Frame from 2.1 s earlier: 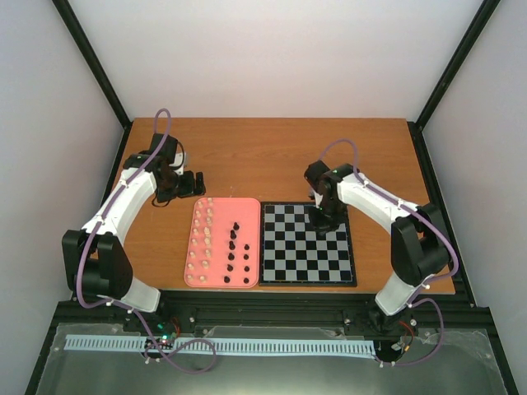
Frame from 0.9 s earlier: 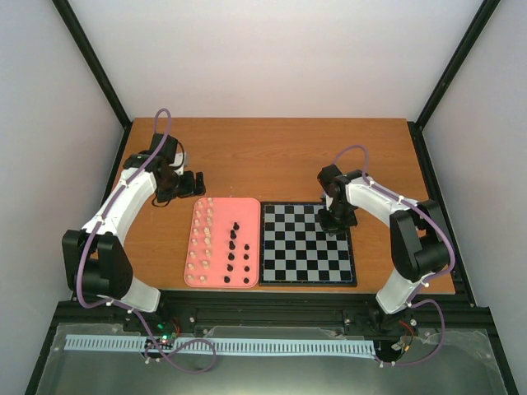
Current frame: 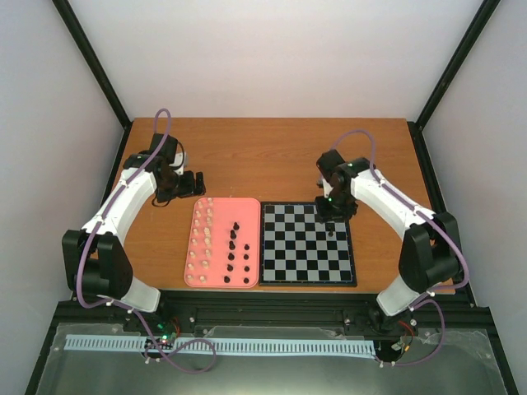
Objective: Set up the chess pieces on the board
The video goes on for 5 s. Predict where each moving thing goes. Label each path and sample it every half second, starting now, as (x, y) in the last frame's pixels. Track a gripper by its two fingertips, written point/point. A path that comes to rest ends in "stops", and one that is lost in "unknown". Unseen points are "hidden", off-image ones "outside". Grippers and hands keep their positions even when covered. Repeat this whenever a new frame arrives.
black pawn: (246, 247) (246, 247) (246, 247) (246, 247) (255, 238) (273, 232) (331, 244) stops
robot's right gripper: (321, 222)/(333, 221) (253, 232)/(266, 226) (241, 246)/(251, 241) (244, 248)/(249, 244) (247, 246)/(248, 246) (278, 228)/(279, 228) (332, 242)/(333, 242) (333, 244)/(334, 244) (333, 245)/(335, 245) (332, 243)/(333, 243) (328, 242)/(336, 243)

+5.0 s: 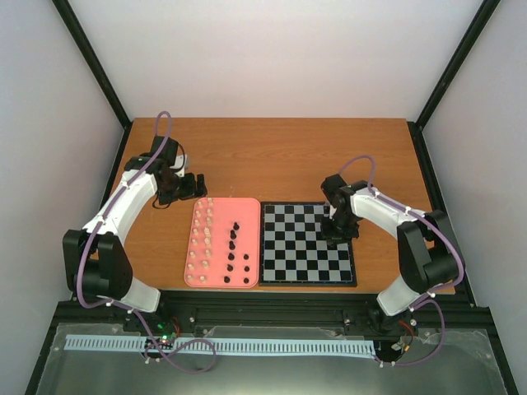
black pawn: (245, 257) (245, 257) (245, 257) (246, 256) (247, 254) (259, 248) (312, 252) (335, 255) stops
robot's right gripper: (329, 243)/(336, 243) (309, 224)/(325, 223) (249, 245)/(263, 238) (244, 259)/(253, 253) (247, 259)/(248, 258) (261, 242)/(262, 241) (332, 255)/(333, 254) (336, 258)/(337, 258) stops

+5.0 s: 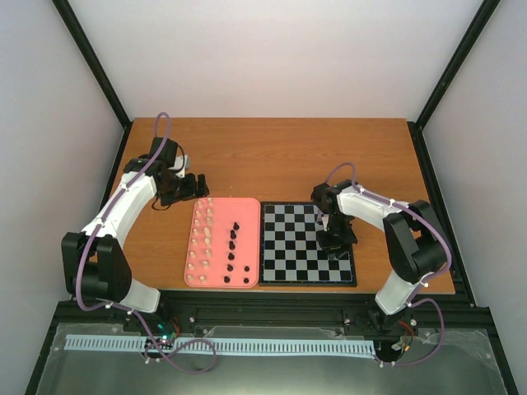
black pawn: (246, 268) (246, 268) (246, 268) (246, 268) (247, 268) (253, 263) (282, 250) (331, 265) stops
robot's right gripper: (332, 259)/(337, 258) (322, 243)/(336, 241) (269, 236)/(283, 231) (241, 262)/(252, 255) (244, 270)/(252, 264) (249, 268)/(250, 268) (296, 246)/(297, 246) (332, 268)/(333, 268) (334, 262)/(335, 263) stops

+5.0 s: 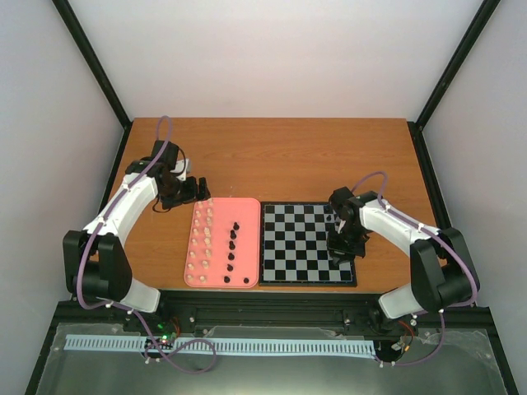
black pawn: (246, 280) (246, 280) (246, 280) (246, 280) (246, 280) (245, 281) (252, 271) (267, 261) (318, 268) (335, 271) (337, 275)
robot's right gripper: (335, 261)/(338, 262) (334, 261)/(340, 262) (324, 234)/(338, 236) (257, 250)/(271, 243) (241, 282)/(251, 273) (243, 284)/(249, 279) (247, 281)/(249, 280) (274, 255)/(276, 254) (334, 267)/(335, 267) (335, 272)/(336, 272) (337, 277)/(338, 277)

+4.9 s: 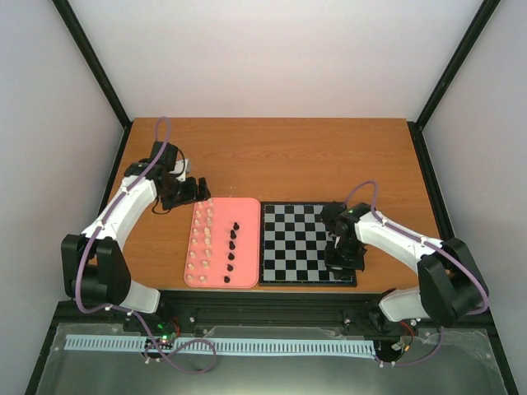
robot's right gripper: (337, 277)/(339, 277) (337, 276)/(338, 276) (333, 273)/(337, 274) (333, 273)/(337, 273) (334, 274)/(337, 275) (335, 274)/(337, 274) (333, 274)/(339, 275) (328, 262)/(343, 264) (300, 209)/(317, 210) (236, 209)/(251, 206) (232, 221)/(245, 217)

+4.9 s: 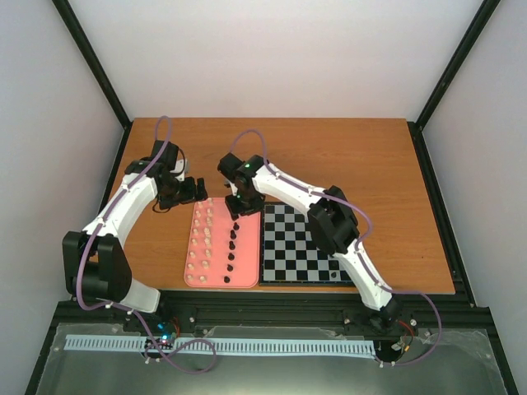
black bishop: (236, 226) (236, 226) (236, 226) (244, 214) (323, 218) (343, 230) (341, 227) stops
robot's right gripper: (233, 220)/(246, 216) (232, 226)/(241, 222) (234, 225)/(235, 224) (243, 211)/(244, 211) (323, 214)/(325, 215) (343, 229)/(345, 229) (342, 223)/(343, 224) (342, 224)/(344, 224) (341, 220)/(343, 221) (341, 222)/(342, 222) (339, 223)/(346, 225)

